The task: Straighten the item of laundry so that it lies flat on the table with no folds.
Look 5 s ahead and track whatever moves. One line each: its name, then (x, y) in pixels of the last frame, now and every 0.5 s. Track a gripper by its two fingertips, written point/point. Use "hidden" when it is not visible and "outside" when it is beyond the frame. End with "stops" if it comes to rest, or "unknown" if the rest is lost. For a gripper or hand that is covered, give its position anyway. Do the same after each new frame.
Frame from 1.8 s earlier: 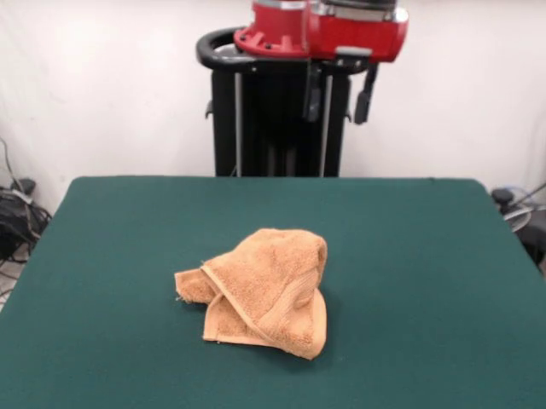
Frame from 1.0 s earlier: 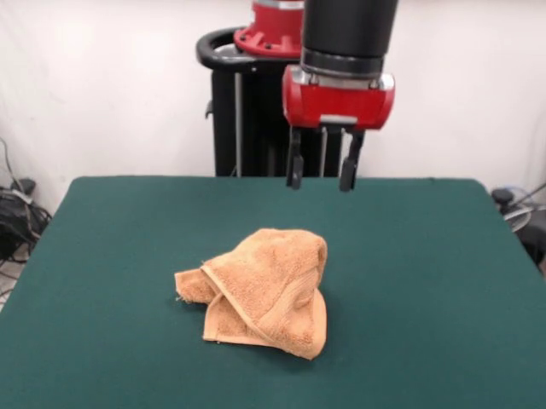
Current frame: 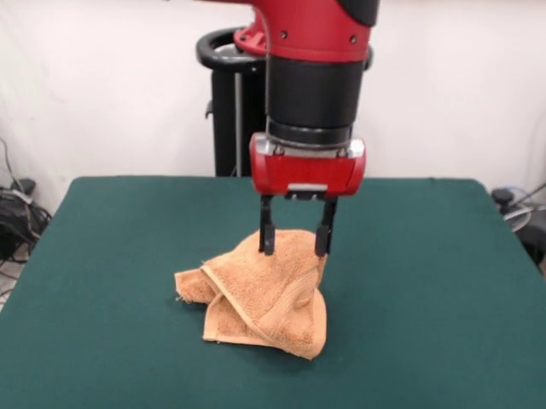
robot gripper: (267, 253)/(322, 255) (261, 287)/(317, 289) (264, 304)/(318, 305) (224, 314)/(277, 314) (205, 320)/(257, 320) (211, 325)/(263, 325) (212, 331)/(264, 330) (197, 332)/(247, 331) (190, 332)/(239, 330) (193, 336)/(241, 333) (199, 339)/(245, 336)

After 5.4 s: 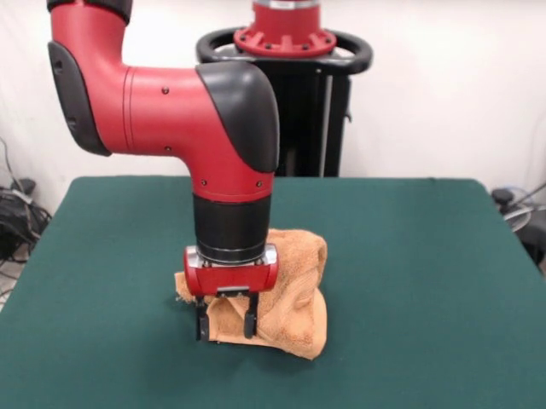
robot gripper: (204, 341)/(249, 337) (190, 330)/(235, 327) (193, 329)/(236, 326) (196, 338)/(239, 334) (196, 338)/(239, 335) (203, 338)/(234, 336) (214, 338)/(228, 337) (214, 334)/(227, 332) (209, 289)/(223, 289) (188, 210)/(219, 212) (169, 182)/(222, 186)

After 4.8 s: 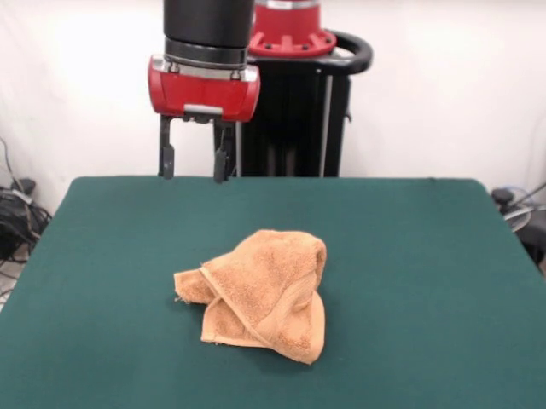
robot gripper: (167, 178)/(220, 182) (172, 188)/(224, 191) (195, 235)/(241, 233) (232, 281)/(274, 276) (235, 297)/(277, 291) (227, 309)/(271, 304) (220, 327)/(266, 323) (209, 346)/(256, 341) (192, 354)/(241, 351) (177, 351)/(225, 348) (181, 348)/(228, 346)

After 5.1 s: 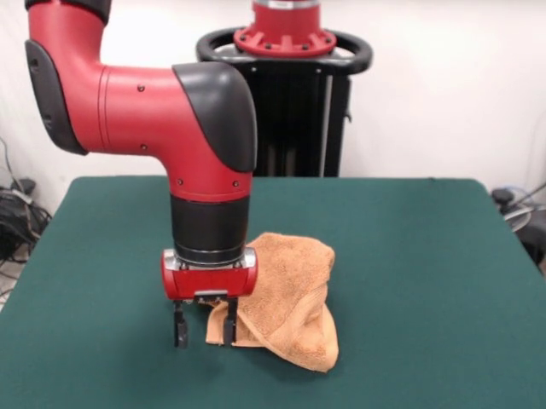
orange towel: (270, 298) (270, 298) (271, 297) (270, 298) (266, 299) (253, 301) (247, 303) (243, 304) (233, 306) stops
robot gripper: (182, 348)/(229, 345) (202, 339)/(247, 335) (205, 341)/(247, 336) (202, 344)/(244, 340) (196, 344)/(239, 340) (177, 342)/(222, 339) (167, 341)/(210, 337) (163, 338)/(200, 335) (169, 331)/(183, 330) (169, 325)/(183, 325) (154, 274)/(168, 274)

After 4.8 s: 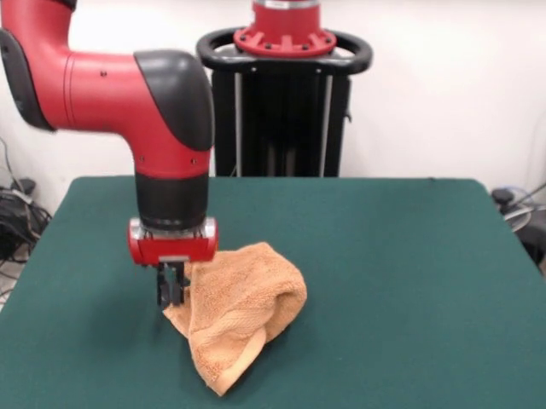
orange towel: (235, 306) (235, 306) (235, 306) (235, 306) (235, 306) (236, 307) (239, 310) (243, 312) stops
robot gripper: (164, 306)/(177, 305) (138, 226)/(153, 227) (143, 231)/(157, 232) (157, 246)/(192, 244) (173, 257)/(213, 254) (190, 270)/(228, 265) (196, 277)/(231, 272) (204, 274)/(218, 271) (195, 248)/(210, 246) (182, 205)/(197, 205) (155, 157)/(195, 161)

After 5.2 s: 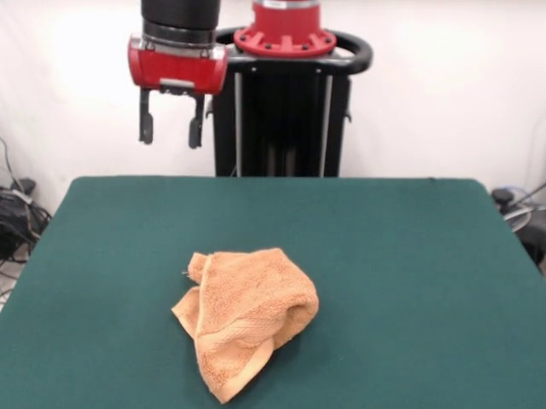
orange towel: (243, 313) (243, 313) (243, 313) (243, 313) (244, 313) (248, 314) (254, 317) stops
robot gripper: (147, 143)/(195, 148) (166, 171)/(211, 172) (192, 212)/(234, 209) (203, 242)/(245, 238) (211, 260)/(253, 254) (220, 266)/(262, 260) (232, 278)/(273, 272) (234, 283)/(276, 277) (252, 266)/(293, 261) (304, 250)/(342, 243) (273, 249)/(314, 243)

